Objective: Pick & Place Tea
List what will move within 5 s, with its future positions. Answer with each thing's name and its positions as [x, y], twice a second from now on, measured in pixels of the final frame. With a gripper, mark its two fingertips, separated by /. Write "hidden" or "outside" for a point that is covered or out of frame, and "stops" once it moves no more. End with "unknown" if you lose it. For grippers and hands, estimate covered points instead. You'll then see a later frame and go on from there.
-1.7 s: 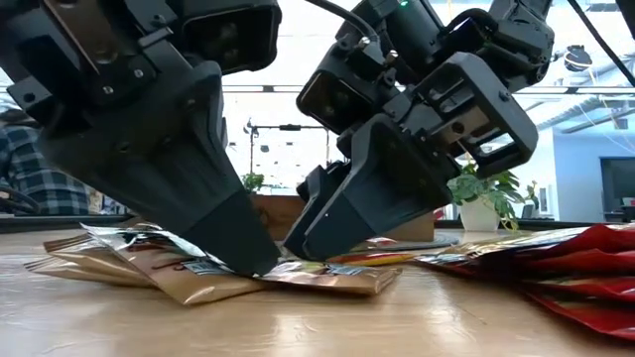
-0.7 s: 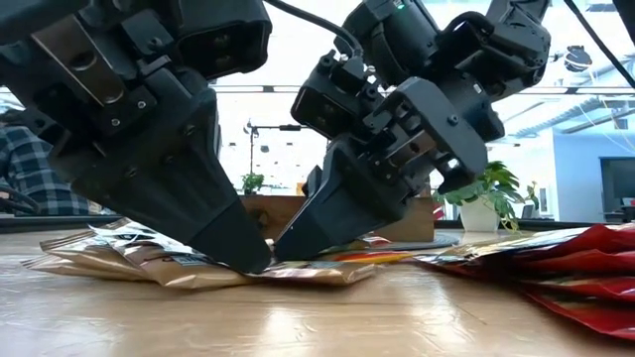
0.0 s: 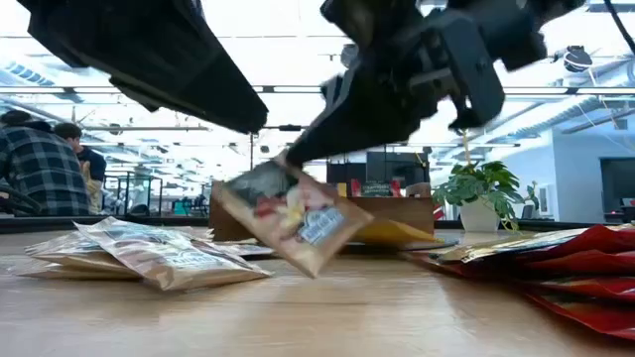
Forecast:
beige tea packet: [293, 215] [342, 171] [391, 126] [409, 123] [423, 126] [407, 135] [402, 133] [398, 130] [394, 127] [387, 136] [379, 146]
robot's left gripper: [271, 126]/[272, 123] [251, 94]/[250, 90] [290, 56]/[292, 55] [349, 114]/[377, 98] [365, 119]/[392, 94] [370, 123]/[392, 106] [380, 119]/[381, 118] [376, 112]/[376, 112] [373, 110]/[373, 110] [366, 125]/[366, 125] [361, 130]/[362, 130]
robot's right gripper: [283, 159]/[283, 159] [334, 96]/[334, 96] [414, 79]/[414, 79] [421, 91]/[421, 91] [413, 96]/[413, 96] [413, 93]/[413, 93] [413, 93]/[413, 93] [417, 74]/[406, 83] [407, 96]/[396, 113] [404, 104]/[394, 114] [379, 94]/[369, 98]

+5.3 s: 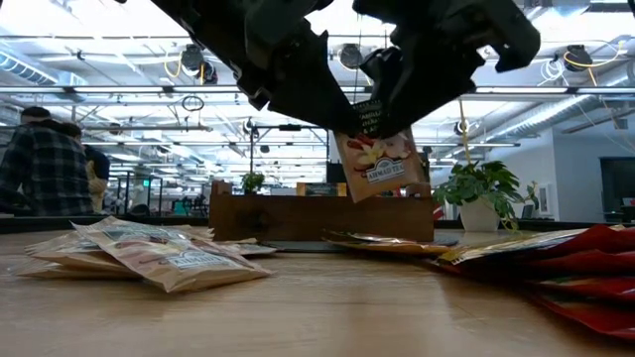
beige tea packet: [378, 147] [379, 145] [364, 146] [327, 147] [291, 147] [270, 158] [263, 176] [260, 185] [261, 196] [263, 203] [263, 203]
robot's left gripper: [361, 131]/[361, 131] [361, 131]/[361, 130] [355, 128]/[359, 128] [247, 73]/[248, 67] [179, 93]/[170, 87] [179, 98]/[169, 95] [178, 101]/[168, 98] [179, 102]/[169, 99] [179, 101]/[169, 99] [178, 102]/[169, 99] [231, 86]/[228, 65]
robot's right gripper: [373, 144]/[361, 143] [368, 141]/[360, 140] [365, 140]/[365, 140] [325, 126]/[325, 126] [276, 104]/[276, 104] [263, 157]/[263, 157] [259, 158]/[259, 158] [255, 181]/[255, 181] [257, 181]/[258, 179] [259, 130]/[262, 127] [378, 34]/[377, 35]

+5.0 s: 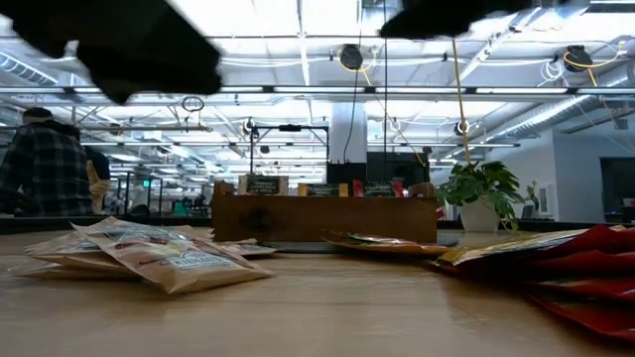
yellow tea packet: [512, 246] [512, 246] [512, 246] [476, 253] [446, 257] [446, 257] [427, 251] [406, 259] [354, 271] [331, 266] [333, 261]
red strawberry tea packet: [587, 245] [587, 245] [587, 245] [587, 254] [577, 249] [577, 249] [576, 249] [574, 248] stops
red tea packet: [481, 261] [481, 261] [481, 261] hidden hidden hidden [476, 265] [472, 265] [450, 266] [430, 264] [429, 262]
robot's left gripper: [231, 86]/[228, 65] [416, 102]/[421, 97] [502, 153]/[507, 149] [452, 191]/[455, 190] [456, 186]/[460, 185] [420, 188]/[422, 189] [413, 172]/[414, 172] [408, 178]/[409, 178] [413, 175]/[415, 175] [407, 181]/[409, 181] [454, 127]/[458, 123]
robot's right gripper: [378, 34]/[377, 35] [539, 87]/[538, 87] [579, 160]/[579, 160] [540, 253]/[540, 253] [438, 234]/[438, 234] [461, 180]/[461, 180] [462, 245]/[462, 245] [422, 250]/[422, 250] [396, 274]/[396, 274] [343, 267]/[343, 267] [439, 155]/[439, 155]

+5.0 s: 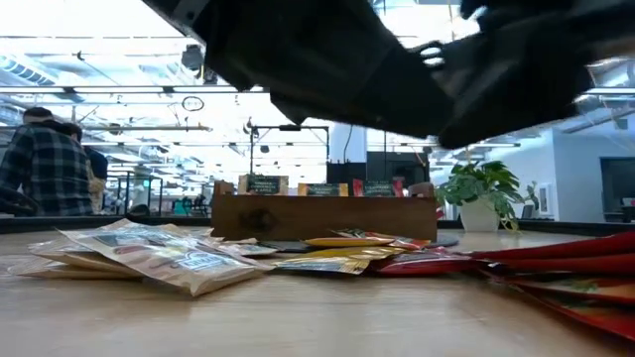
red strawberry tea packet: [570, 249] [570, 249] [570, 249] [570, 249] [570, 249] [576, 250] [589, 252] [600, 252] [601, 248] [601, 254] [601, 256]
robot's left gripper: [454, 127]/[458, 123] [459, 146]/[464, 142] [492, 164]/[497, 158] [491, 200]/[495, 198] [495, 196]/[499, 193] [511, 179]/[515, 173] [536, 279]/[541, 279] [538, 256]/[544, 256] [537, 254]/[542, 254] [586, 175]/[595, 169] [538, 185]/[547, 181]
robot's right gripper: [439, 155]/[439, 155] [509, 230]/[508, 230] [590, 159]/[561, 174] outside outside outside outside outside/[627, 317] [630, 263]/[605, 287] outside/[626, 276] outside

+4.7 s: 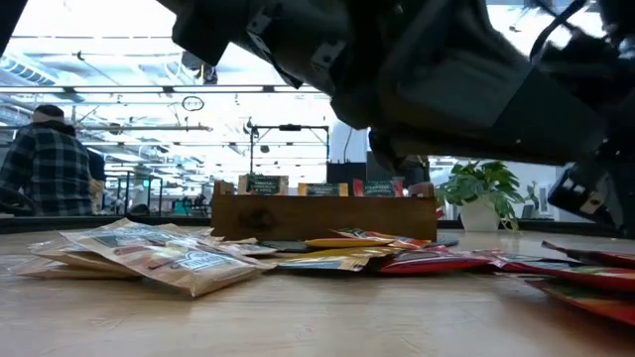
red strawberry tea packet: [601, 256] [601, 256] [601, 256] [601, 256] [601, 256] [600, 255] [591, 253] [582, 250] [579, 248] [588, 246] [574, 216]
robot's left gripper: [592, 155]/[602, 148] [518, 194]/[540, 183] [502, 202]/[560, 171] [500, 204]/[557, 175] [498, 206]/[556, 173] [481, 222]/[539, 188] [461, 226]/[516, 203] [462, 235]/[519, 211] [489, 247]/[551, 218] [501, 222]/[560, 190] [533, 262]/[605, 239]

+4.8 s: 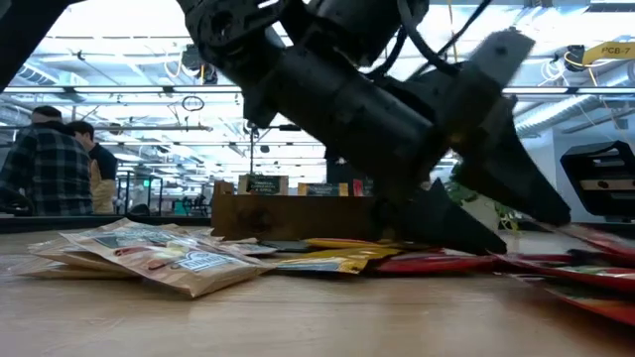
red strawberry tea packet: [595, 238] [543, 182] [490, 126] [448, 99] [421, 95] [421, 104] [422, 113] [421, 113] [412, 78] [396, 105] [386, 152]
robot's left gripper: [506, 256]/[568, 228] [549, 255]/[570, 250] [512, 150]/[512, 150] [395, 97]/[395, 97] [398, 90]/[399, 90] [404, 99]/[405, 99] [387, 87]/[395, 86] [355, 67]/[365, 65] [321, 66]/[325, 65] [286, 80]/[277, 64] [286, 71]/[273, 55]
robot's right gripper: outside outside outside [515, 140]/[515, 140] [459, 77]/[440, 95] [423, 90]/[416, 98] [414, 113]/[414, 113] [416, 112]/[416, 112] [415, 89]/[415, 89] [383, 87]/[383, 87] [379, 142]/[379, 142]

